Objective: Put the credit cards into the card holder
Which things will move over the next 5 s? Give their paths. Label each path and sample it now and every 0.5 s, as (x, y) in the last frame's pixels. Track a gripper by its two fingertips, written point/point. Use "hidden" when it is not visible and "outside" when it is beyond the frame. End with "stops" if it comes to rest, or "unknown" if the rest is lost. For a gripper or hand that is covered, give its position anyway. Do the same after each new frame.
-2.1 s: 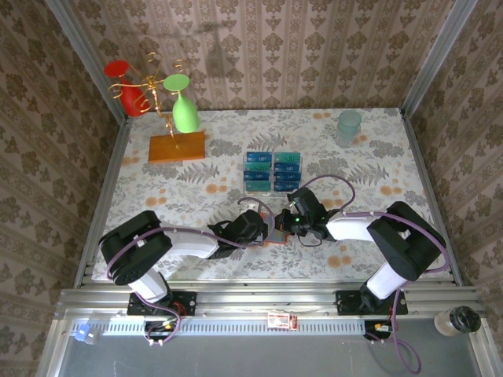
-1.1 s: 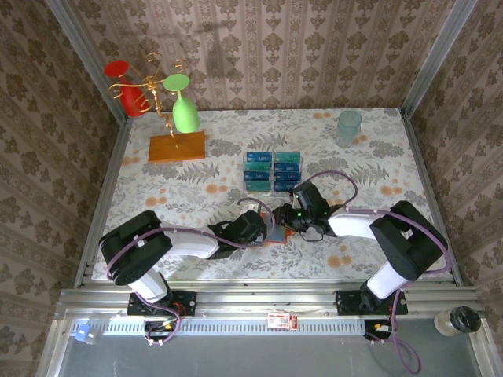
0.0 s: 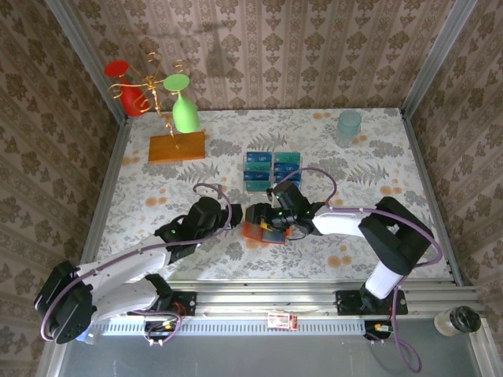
clear card display stand: (272, 174) (272, 174) (272, 174) (272, 174) (272, 174) (272, 174) (272, 174) (272, 174) (272, 174) (278, 175) (282, 175)
robot's left gripper: (220, 207)/(237, 206) (218, 210)/(236, 209) (220, 213)/(237, 213) (226, 220)/(244, 221) (225, 225)/(243, 227) stops
robot's right gripper: (246, 218)/(260, 223) (247, 218)/(258, 223) (255, 220)/(256, 220) (255, 222)/(256, 223) (260, 200)/(269, 203) (272, 175)/(287, 171) (261, 183)/(272, 175) (256, 185)/(264, 177) (256, 185)/(262, 179) (260, 181)/(260, 181) (262, 179)/(262, 179)

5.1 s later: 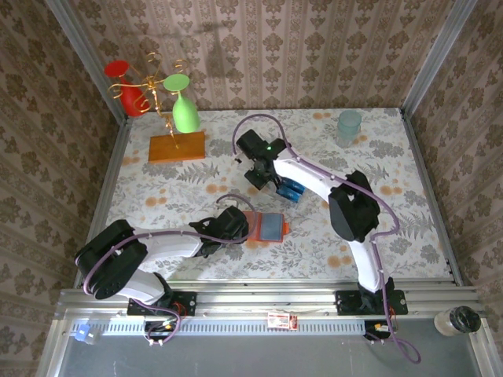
teal credit card: hidden (256, 190) (264, 212) (264, 216) (260, 220) (262, 220) (263, 217) (262, 215) (262, 217) stops
robot's right gripper: (260, 176)/(260, 176) (260, 188)/(260, 188) (268, 209)/(268, 209) (270, 215)/(270, 215) (265, 217)/(265, 217) (265, 217)/(265, 217) (268, 215)/(268, 215) (267, 215)/(267, 215) (266, 217)/(266, 217) stops

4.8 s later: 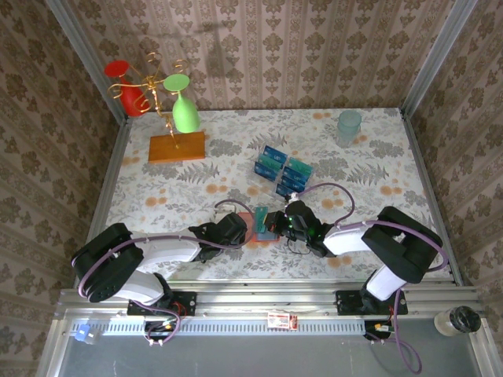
teal credit card: (261, 220) (261, 222) (260, 224) (260, 225) (260, 227) (258, 227) (257, 227) (256, 226) (256, 226) (255, 226) (248, 228)
robot's right gripper: (265, 219)/(265, 219) (265, 222)/(265, 222) (265, 223)/(265, 223) (265, 224)/(265, 224) (266, 227)/(266, 227) (264, 228)/(264, 228) (261, 228)/(261, 228) (256, 224)/(263, 227) (260, 221)/(268, 222) (258, 223)/(263, 223) (249, 223)/(253, 223)

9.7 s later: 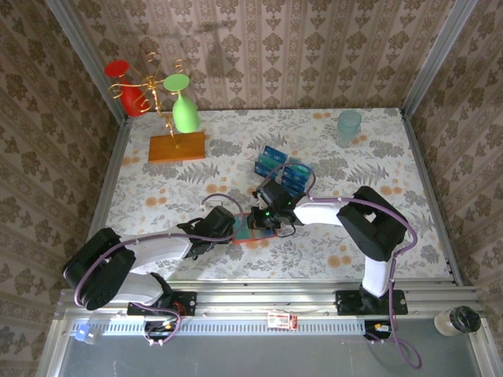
robot's left gripper: (210, 227)/(226, 227) (200, 223)/(220, 221) (227, 212)/(249, 212) (235, 221)/(256, 222) (236, 224)/(256, 225) (238, 223)/(253, 225) (238, 223)/(253, 225) (238, 223)/(253, 224) (216, 217)/(243, 216) (196, 225)/(223, 221) (198, 220)/(224, 215)
robot's right gripper: (249, 225)/(249, 225) (255, 213)/(256, 213) (265, 209)/(266, 209) (266, 214)/(266, 214) (261, 217)/(262, 217) (258, 214)/(264, 215) (259, 215)/(268, 217) (254, 213)/(262, 216) (245, 210)/(257, 215) (230, 217)/(242, 221) (229, 222)/(242, 227)

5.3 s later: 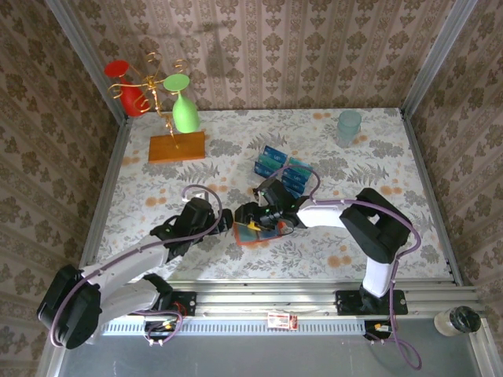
blue credit card: (287, 192) (287, 193) (287, 193) (288, 194) (288, 194) (284, 197) (275, 206) (266, 214) (256, 219) (252, 220) (252, 221)
robot's left gripper: (201, 219)/(227, 214) (215, 214)/(241, 212) (220, 221)/(246, 222) (217, 224)/(243, 225) (216, 223)/(242, 223) (214, 222)/(240, 222) (214, 220)/(241, 220) (213, 218)/(239, 219) (211, 218)/(238, 218) (211, 222)/(238, 223) (210, 226)/(237, 227)
robot's right gripper: (236, 220)/(248, 224) (251, 208)/(262, 213) (279, 189)/(294, 190) (283, 188)/(295, 186) (284, 191)/(293, 187) (288, 190)/(289, 190) (285, 185)/(285, 185) (271, 205)/(271, 205) (258, 217)/(258, 217) (257, 218)/(257, 218) (260, 215)/(260, 215)

